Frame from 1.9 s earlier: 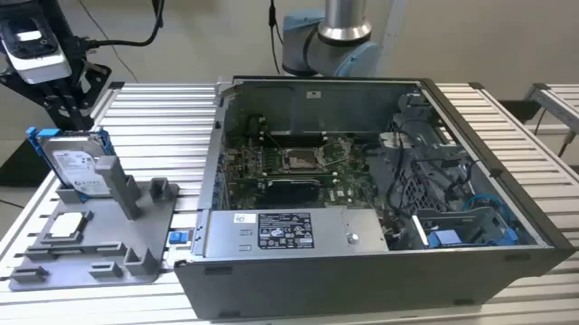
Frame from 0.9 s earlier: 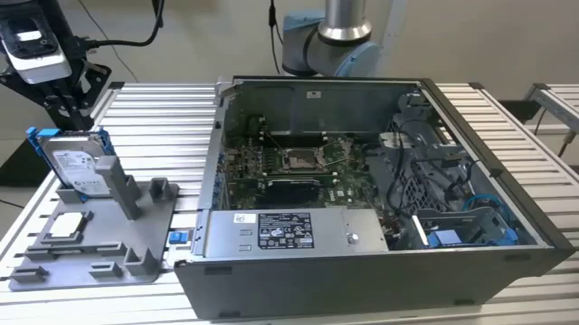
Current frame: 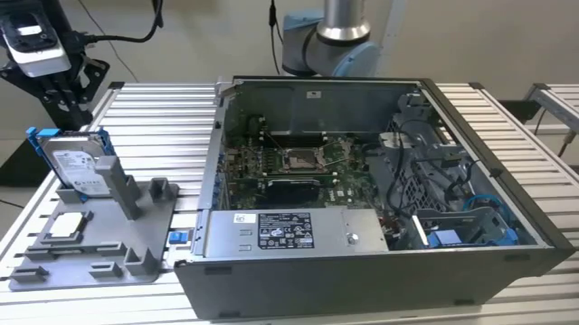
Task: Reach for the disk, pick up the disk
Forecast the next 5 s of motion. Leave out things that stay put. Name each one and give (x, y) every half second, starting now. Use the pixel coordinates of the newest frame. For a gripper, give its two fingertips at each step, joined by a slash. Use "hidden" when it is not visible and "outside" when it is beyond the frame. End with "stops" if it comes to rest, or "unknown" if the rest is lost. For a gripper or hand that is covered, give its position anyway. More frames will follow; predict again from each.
gripper: (85, 121)/(85, 121) (73, 119)/(73, 119) (58, 120)/(58, 120) (49, 121)/(49, 121) (40, 122)/(40, 122) stops

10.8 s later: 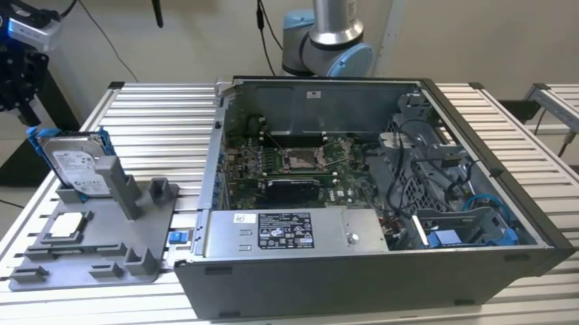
gripper: (31, 124)/(31, 124) (33, 124)/(33, 124) (33, 124)/(33, 124) (34, 125)/(34, 125) (36, 126)/(36, 126) (38, 126)/(38, 126) (39, 125)/(39, 125) (41, 123)/(41, 123) (50, 107)/(25, 130) (54, 100)/(18, 134) (54, 100)/(18, 133)

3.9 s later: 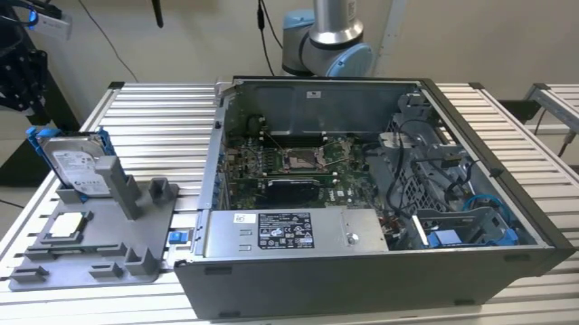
gripper: (42, 123)/(42, 123) (54, 100)/(18, 134) (54, 100)/(18, 133) (55, 100)/(19, 134) (58, 105)/(24, 139) (60, 109)/(28, 143) (62, 113)/(31, 148) (64, 119)/(35, 153) (66, 123)/(38, 158) (69, 127)/(42, 162) (71, 131)/(46, 166)

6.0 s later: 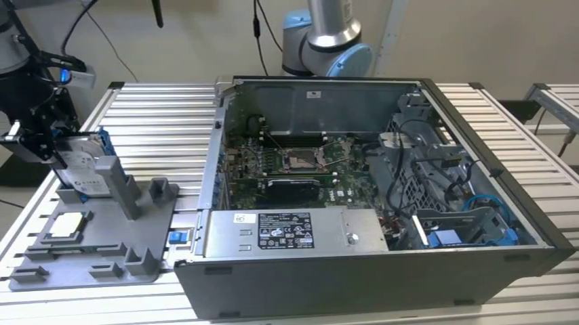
gripper: (77, 137)/(53, 172) (77, 138)/(54, 173) (78, 138)/(54, 174) (71, 160)/(71, 160) stops

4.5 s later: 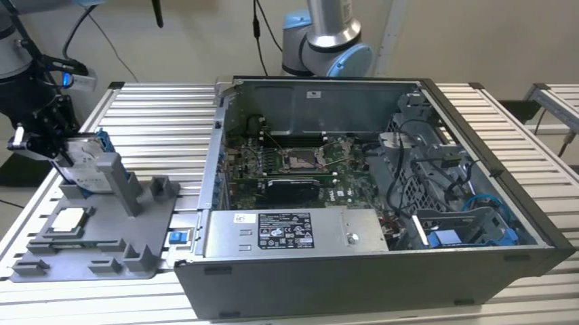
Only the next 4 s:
hard disk in blue caddy: (81, 162) (80, 160) (76, 153) (72, 145) (69, 139) (66, 133) (63, 126) (60, 119) (56, 111)
gripper: (71, 161)/(71, 161) (71, 160)/(71, 160) (65, 151)/(65, 151) (59, 142)/(59, 142) (54, 135)/(54, 135) (49, 128)/(49, 128) (45, 122)/(45, 122) (40, 114)/(40, 114) (35, 106)/(35, 106)

